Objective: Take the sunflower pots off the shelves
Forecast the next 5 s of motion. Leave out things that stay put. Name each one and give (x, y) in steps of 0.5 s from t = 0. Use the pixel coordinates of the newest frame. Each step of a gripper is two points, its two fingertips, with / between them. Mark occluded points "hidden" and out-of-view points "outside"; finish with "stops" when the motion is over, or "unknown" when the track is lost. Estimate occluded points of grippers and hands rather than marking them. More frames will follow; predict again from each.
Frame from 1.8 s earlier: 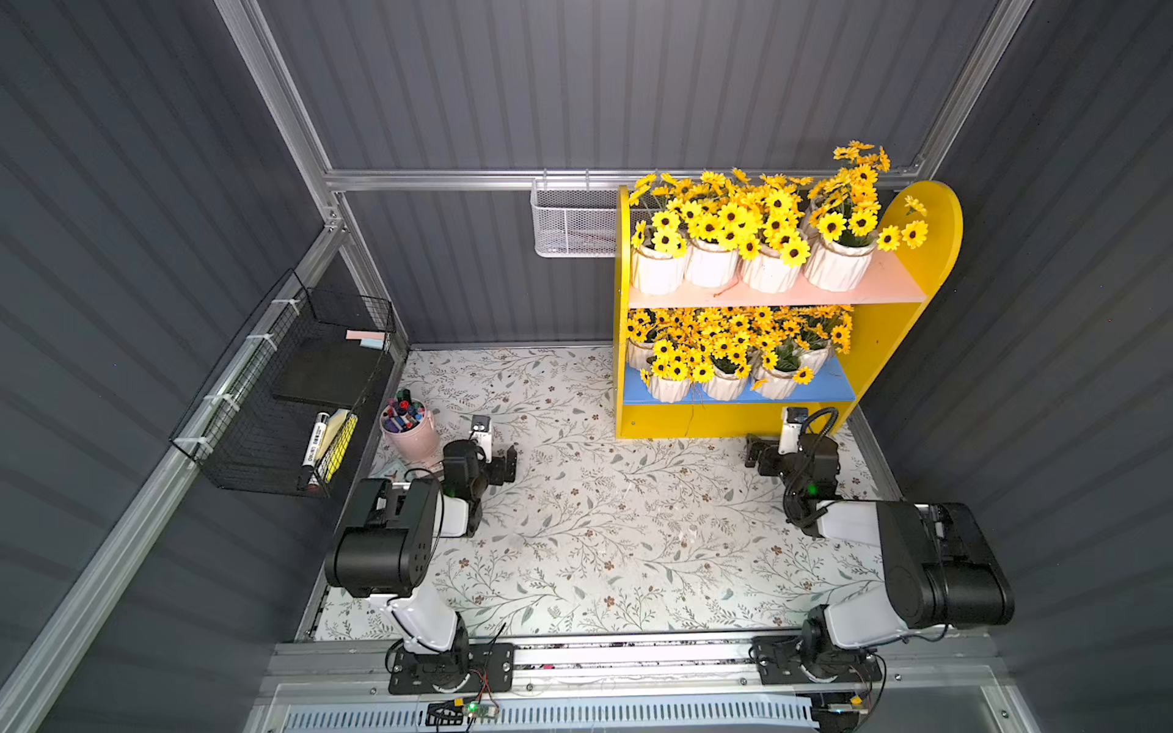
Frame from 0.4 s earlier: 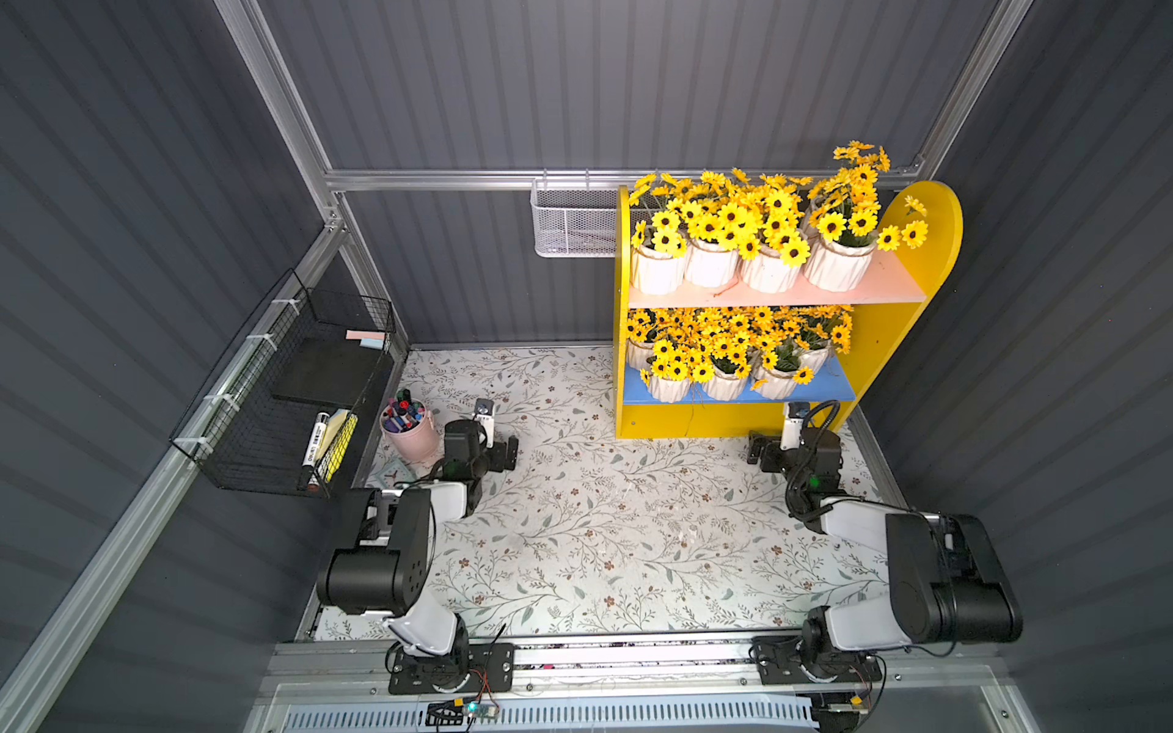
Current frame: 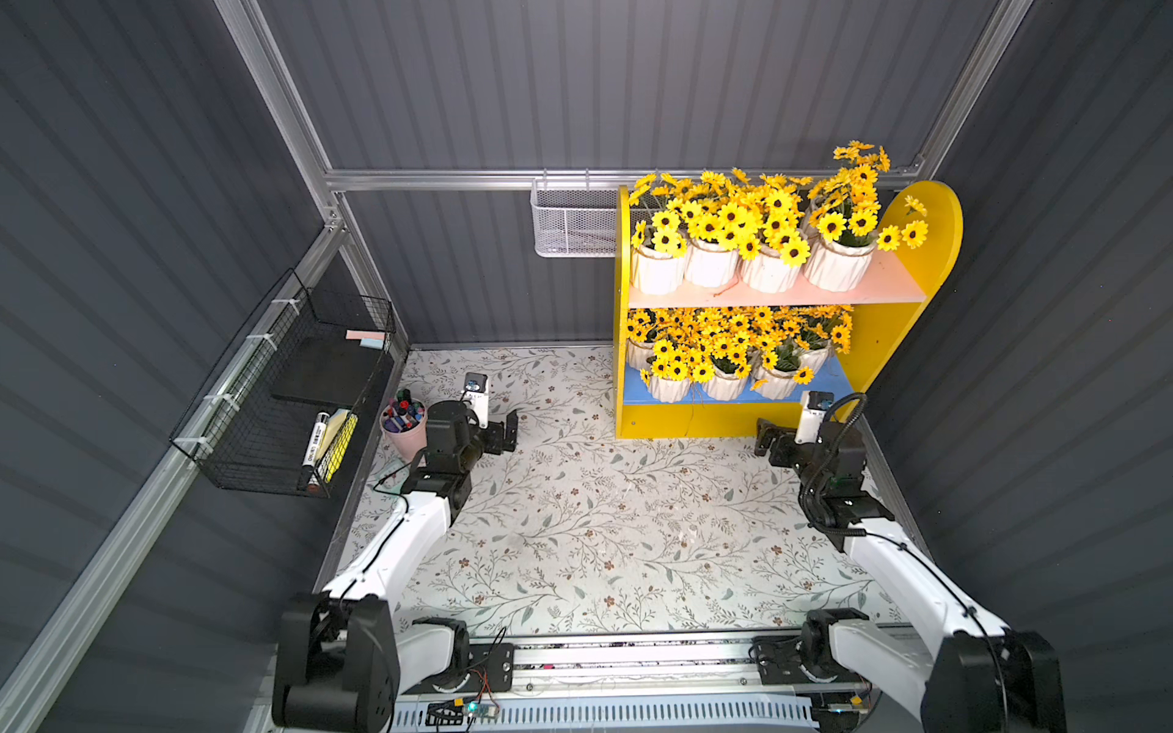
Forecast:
robot's left gripper: (468, 405)/(514, 413) (479, 416)/(519, 404) (588, 404)/(620, 414) (613, 380)/(637, 387) (617, 367)/(626, 370) stops
robot's right gripper: (761, 419)/(806, 424) (778, 440)/(812, 458) (768, 452)/(794, 466) (771, 449)/(796, 463) (792, 443)/(816, 455) (853, 408)/(884, 430) (873, 388)/(916, 416) (872, 371)/(911, 393) (885, 359)/(913, 372) (870, 351)/(895, 359) (868, 352)/(878, 353)

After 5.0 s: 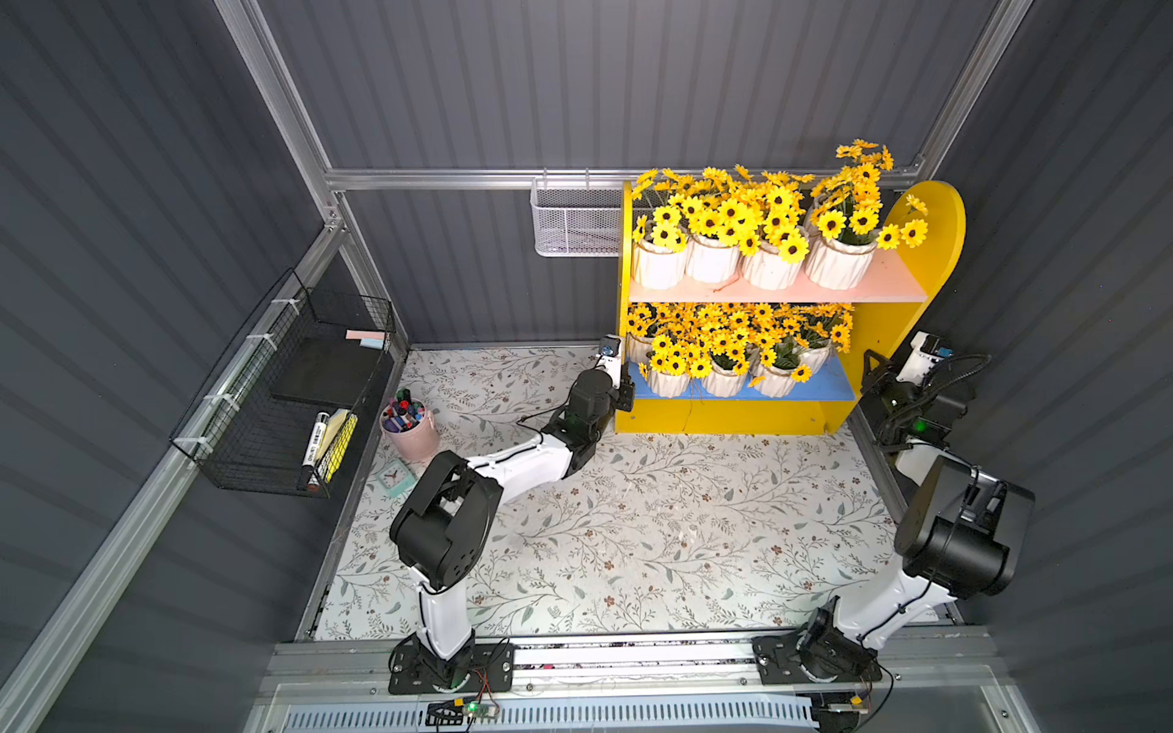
yellow shelf unit with flower pots: (770, 312) (770, 312) (766, 312) (750, 315) (721, 318) (689, 319) (666, 319) (653, 319) stops
white sunflower pot: (852, 240) (852, 240) (849, 242) (833, 245) (802, 246) (766, 248) (739, 249) (724, 249) stops
white sunflower pot: (847, 200) (847, 200) (843, 200) (827, 202) (797, 204) (763, 206) (738, 207) (724, 207) stops
robot's left gripper: (614, 361)/(623, 363) (614, 360)/(623, 362) (612, 360)/(621, 362) (601, 362)/(609, 364) (575, 365)/(583, 366) (543, 370)/(550, 370) (521, 373)/(528, 372) (512, 373)/(519, 372) (509, 375)/(516, 375) (480, 383)/(528, 376) (451, 399)/(503, 387)
robot's right gripper: (868, 352)/(878, 353) (868, 351)/(877, 353) (867, 351)/(876, 353) (857, 355)/(866, 357) (830, 359)/(839, 360) (795, 359)/(805, 360) (772, 359)/(781, 360) (761, 358)/(770, 359) (756, 357)/(768, 358) (744, 355)/(773, 360) (745, 373)/(778, 374)

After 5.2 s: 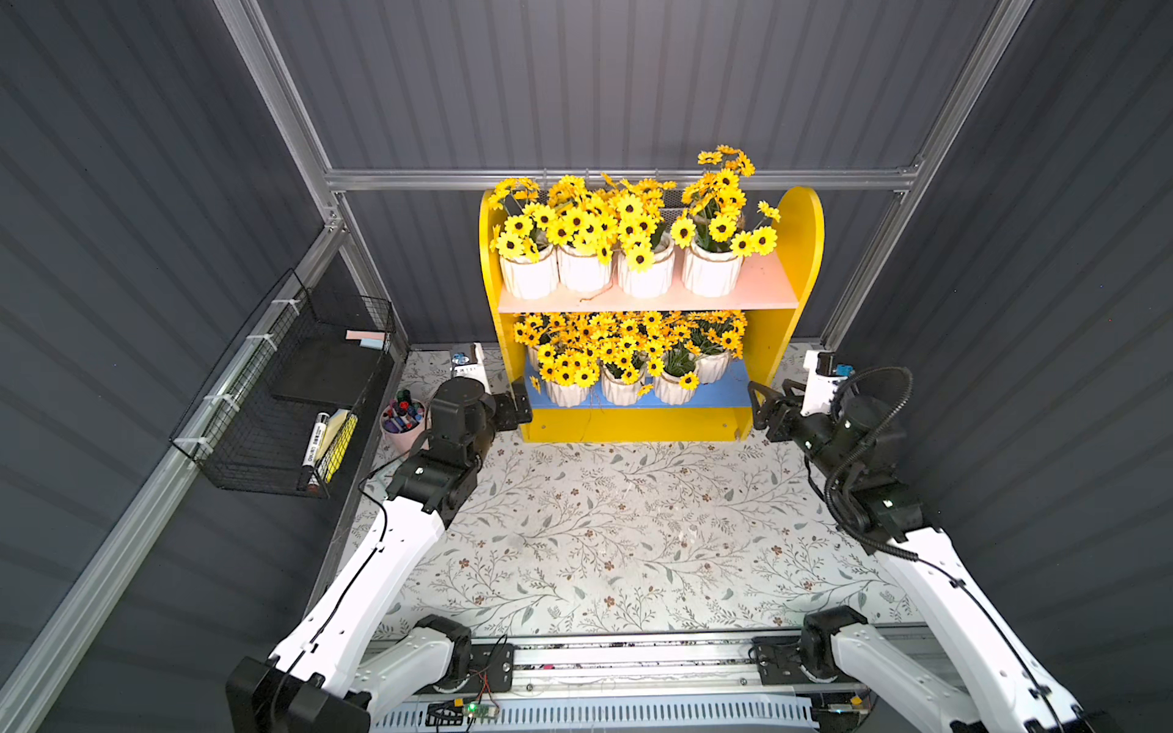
robot's left gripper: (471, 386)/(523, 381) (538, 358)/(582, 370) (542, 366)/(584, 380) stops
robot's right gripper: (750, 382)/(782, 380) (732, 314)/(783, 302) (704, 273)/(754, 264) (701, 264)/(751, 255) (694, 252)/(743, 244) (691, 248)/(740, 241) (689, 246)/(738, 240) (688, 246)/(737, 239) (689, 247)/(735, 239) (693, 251)/(739, 242) (698, 258)/(746, 249)

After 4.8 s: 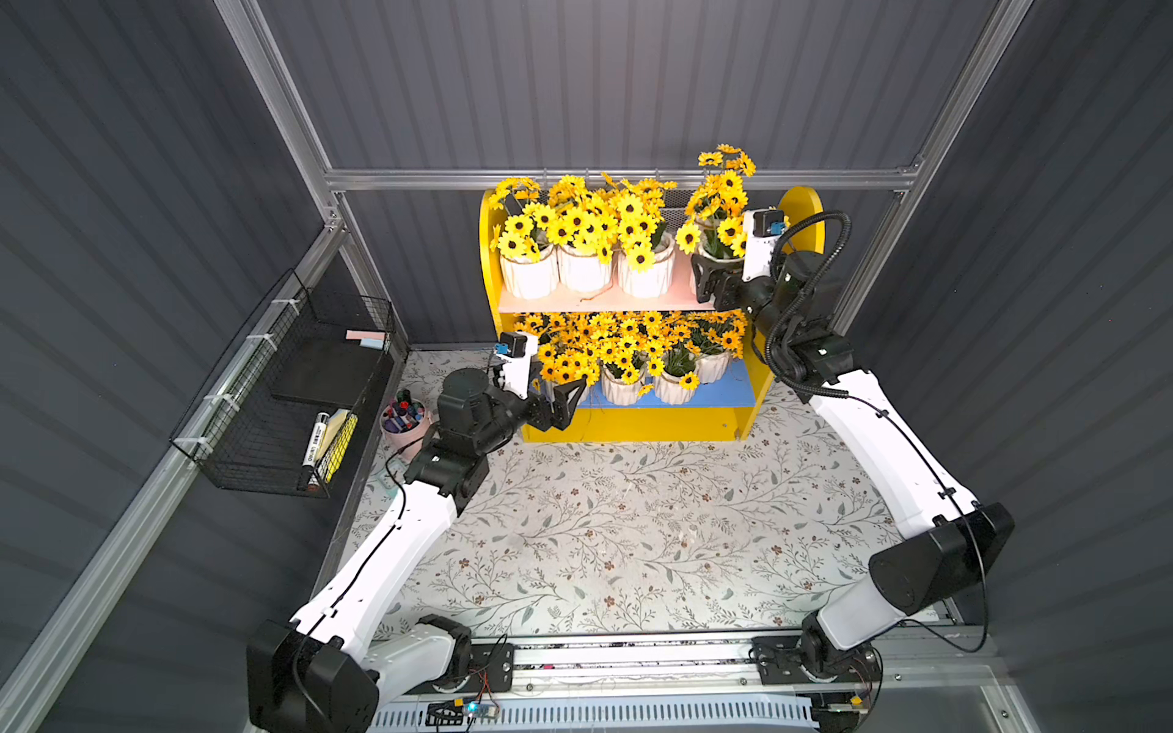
white sunflower pot: (722, 253) (728, 262) (728, 262) (733, 280) (720, 310) (636, 385) (563, 450) (538, 459) (531, 462) (537, 465) (540, 465)
robot's left gripper: (543, 365)/(584, 382) (543, 365)/(584, 382) (543, 365)/(584, 382) (543, 365)/(585, 382) (536, 367)/(580, 382) (460, 388)/(516, 388) (416, 411)/(475, 404) (430, 411)/(487, 407) (436, 408)/(493, 405) stops
robot's right gripper: (696, 255)/(743, 246) (701, 262)/(748, 252) (701, 262)/(749, 250) (713, 264)/(762, 251) (694, 308)/(741, 287) (602, 408)/(637, 368) (546, 465)/(573, 430) (522, 474)/(549, 443) (510, 472)/(536, 443) (519, 476)/(547, 447) (525, 481)/(553, 451)

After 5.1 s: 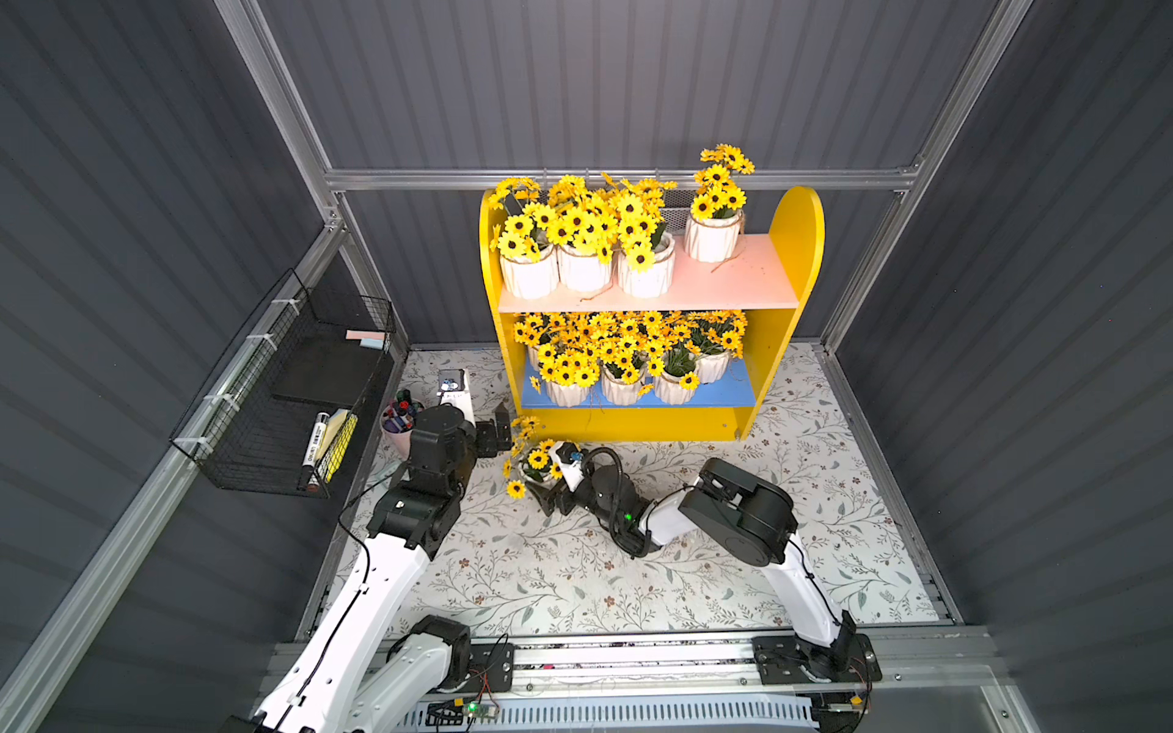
robot's left gripper: (447, 407)/(502, 406) (458, 405)/(512, 407) (483, 397)/(534, 407) (504, 399)/(551, 415) (506, 399)/(553, 416) stops
robot's right gripper: (526, 481)/(555, 451) (553, 506)/(580, 472) (612, 438)/(655, 401) (721, 303)/(784, 291) (707, 247)/(760, 239) (693, 233)/(741, 224) (693, 230)/(741, 221) (696, 222)/(747, 211) (692, 220)/(740, 209) stops

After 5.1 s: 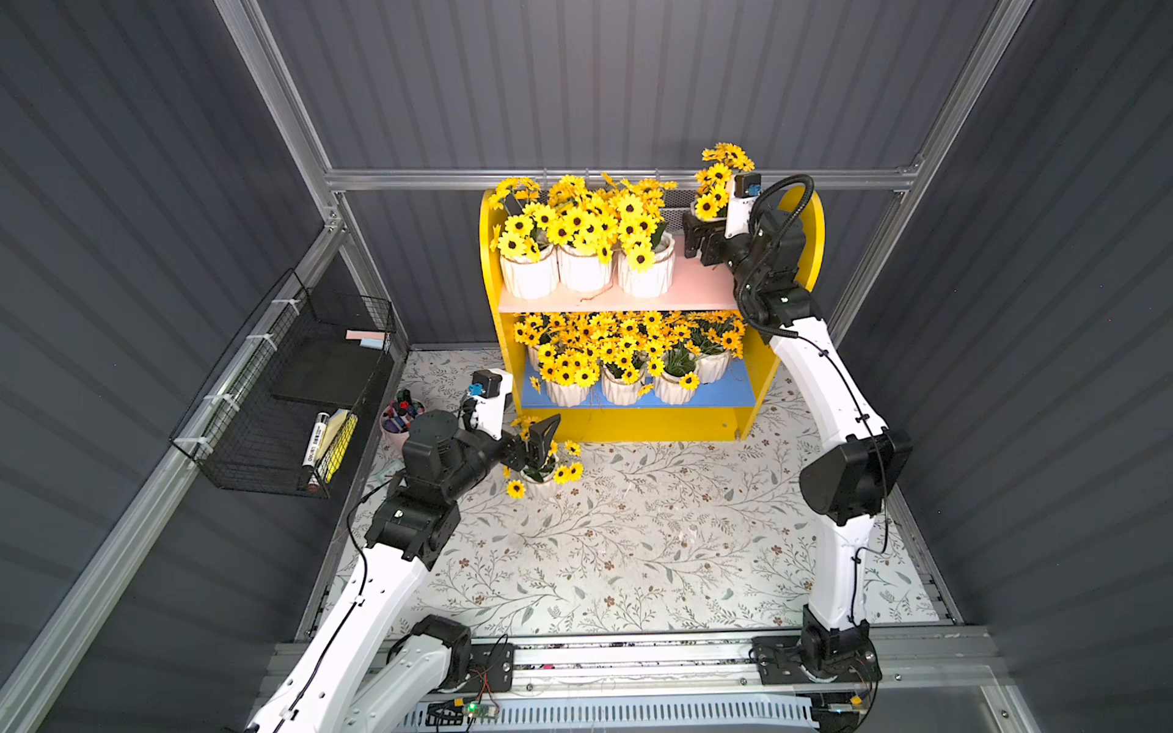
white sunflower pot: (717, 205) (717, 205) (728, 215) (742, 226) (725, 287) (674, 412) (627, 456) (610, 447) (614, 456) (594, 460) (583, 468)
robot's left gripper: (514, 397)/(560, 418) (514, 397)/(560, 418) (521, 397)/(565, 420) (527, 398)/(569, 420) (538, 401)/(578, 423) (534, 416)/(579, 431) (481, 414)/(534, 419) stops
robot's right gripper: (686, 214)/(733, 205) (685, 215)/(728, 205) (694, 228)/(738, 216) (705, 242)/(752, 227) (677, 308)/(725, 280) (640, 441)/(678, 408) (607, 474)/(639, 447) (589, 457)/(623, 434) (594, 469)/(628, 449) (574, 470)/(608, 451) (567, 472)/(603, 453)

